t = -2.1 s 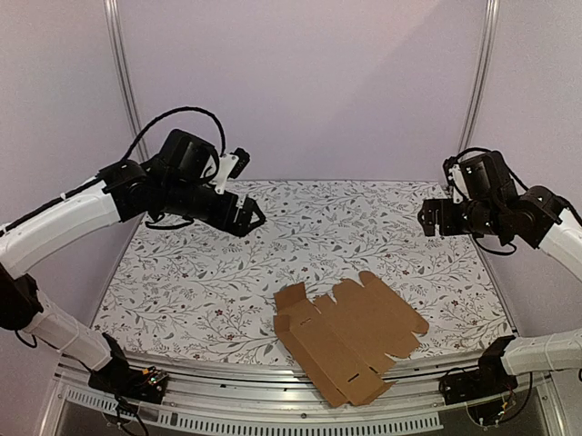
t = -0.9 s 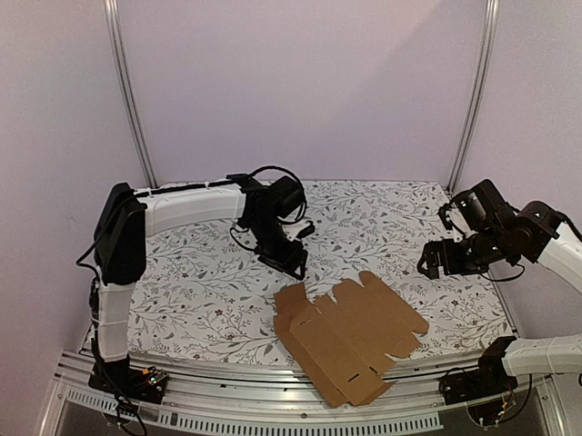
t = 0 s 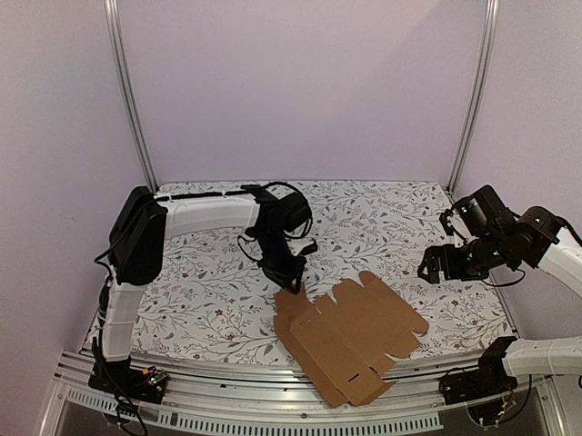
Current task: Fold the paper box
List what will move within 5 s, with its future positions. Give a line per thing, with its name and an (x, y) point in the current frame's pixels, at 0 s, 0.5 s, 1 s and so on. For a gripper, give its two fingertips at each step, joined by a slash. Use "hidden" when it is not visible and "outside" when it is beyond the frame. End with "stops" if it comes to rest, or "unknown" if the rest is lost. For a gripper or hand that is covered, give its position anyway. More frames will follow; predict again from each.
brown cardboard box blank: (347, 334) (347, 321) (338, 288) (325, 252) (328, 244) (344, 250) (347, 254) (347, 254) (347, 254) (347, 254) (341, 251)
robot's left gripper: (290, 290)/(297, 293) (291, 291)/(291, 291) (265, 264)/(266, 264) (265, 253)/(265, 253) (283, 244)/(284, 244) (302, 259)/(310, 249) (287, 255)/(304, 241) (241, 236)/(262, 228) (224, 237)/(245, 235) (221, 241)/(242, 241) (215, 238)/(236, 238)
robot's right gripper: (419, 273)/(454, 271) (418, 271)/(453, 270) (405, 250)/(439, 254) (377, 229)/(408, 243) (370, 246)/(395, 266) (376, 256)/(401, 278) (377, 266)/(398, 290) (360, 276)/(373, 297) (359, 278)/(365, 295) (359, 283)/(361, 291) (357, 283)/(357, 283)

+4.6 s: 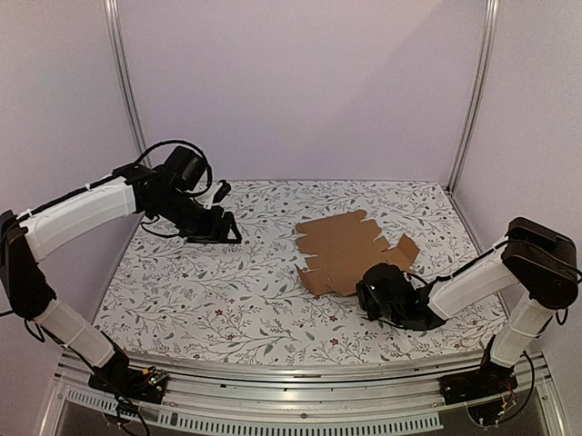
brown cardboard box blank: (347, 254) (338, 249) (321, 236) (311, 257) (322, 280) (327, 283) (322, 287) (315, 287) (309, 282) stops
robot's left gripper: (219, 241)/(240, 241) (213, 236)/(234, 236) (203, 214)/(227, 214) (192, 200)/(217, 200) (198, 202)/(223, 202) (198, 211)/(223, 212) (227, 213)/(245, 211) (248, 214)/(257, 212) (265, 218)/(266, 218) (272, 220)/(272, 220) (273, 216)/(273, 216)
robot's right gripper: (358, 284)/(359, 288) (355, 278)/(355, 279) (350, 246)/(350, 246) (350, 249)/(350, 249) (370, 255)/(370, 255) (356, 248)/(356, 247) (338, 244)/(338, 244) (339, 243)/(339, 243) (335, 237)/(335, 237) stops

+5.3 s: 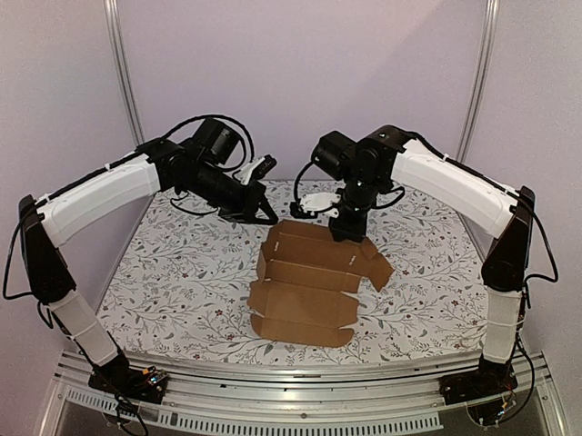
brown cardboard box blank: (314, 282) (317, 286) (316, 287) (312, 286) (310, 278) (315, 281) (321, 292) (322, 298) (319, 301) (316, 305) (316, 311)
robot's left gripper: (276, 222)/(276, 222) (283, 232)/(284, 232) (291, 232)/(292, 232) (301, 229)/(301, 229) (312, 232)/(312, 232) (278, 221)/(286, 221) (244, 222)/(253, 222) (240, 255)/(250, 255) (251, 276)/(261, 276) (257, 272)/(266, 272) (252, 291)/(262, 290)
robot's right gripper: (338, 239)/(338, 238) (344, 246)/(344, 246) (347, 248)/(347, 248) (351, 252)/(351, 251) (347, 249)/(347, 249) (351, 248)/(351, 248) (352, 247)/(352, 247) (339, 250)/(339, 250) (332, 252)/(332, 251) (329, 261)/(329, 260) (329, 264)/(330, 264)

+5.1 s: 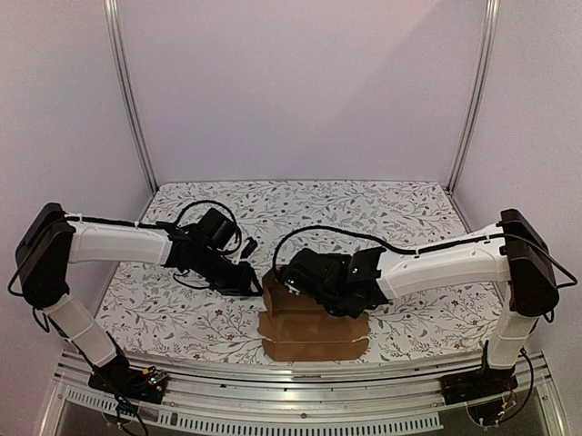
brown cardboard box blank: (316, 312) (319, 320) stops
robot's left gripper: (252, 293)/(262, 293) (254, 295)/(264, 296) (255, 308)/(265, 310) (260, 302)/(270, 305) (266, 303)/(279, 308) (271, 301)/(286, 307) (274, 299)/(288, 306) (275, 296)/(290, 303) (281, 295)/(297, 303) stops
robot's right gripper: (329, 267)/(329, 267) (331, 275)/(331, 275) (333, 278)/(333, 277) (335, 281)/(335, 281) (335, 281)/(335, 280) (335, 282)/(335, 282) (339, 283)/(339, 283) stops

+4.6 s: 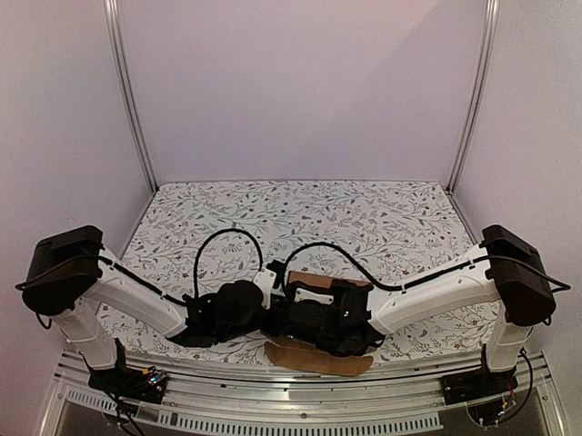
robot's left gripper: (285, 299)/(296, 305) (284, 297)/(296, 303) (279, 297)/(296, 304) (274, 298)/(292, 307) (278, 298)/(296, 308) (283, 300)/(301, 312) (272, 295)/(289, 308) (249, 284)/(250, 285) (268, 288)/(269, 289) (278, 291)/(278, 291) (282, 299)/(282, 299)

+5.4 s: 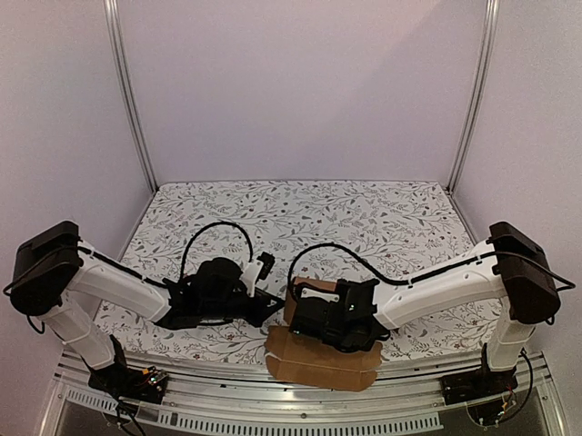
brown cardboard box blank: (327, 335) (328, 336) (329, 336) (329, 336) (329, 337) (328, 339) (325, 341) (320, 344) stops
robot's left gripper: (283, 303)/(284, 303) (285, 306)/(286, 307) (290, 309)/(291, 310) (289, 309)/(295, 313) (290, 306)/(298, 313) (290, 307)/(300, 314) (283, 310)/(294, 317) (285, 312)/(293, 317) (288, 308)/(289, 309) (293, 302)/(294, 303) (300, 298)/(300, 299)
robot's right gripper: (348, 287)/(348, 287) (350, 288)/(350, 288) (351, 288)/(351, 288) (351, 289)/(351, 288) (349, 290)/(349, 290) (346, 296)/(346, 296) (342, 301)/(342, 300) (340, 303)/(341, 303) (333, 316)/(336, 303) (320, 325)/(334, 295) (334, 291)/(358, 264)

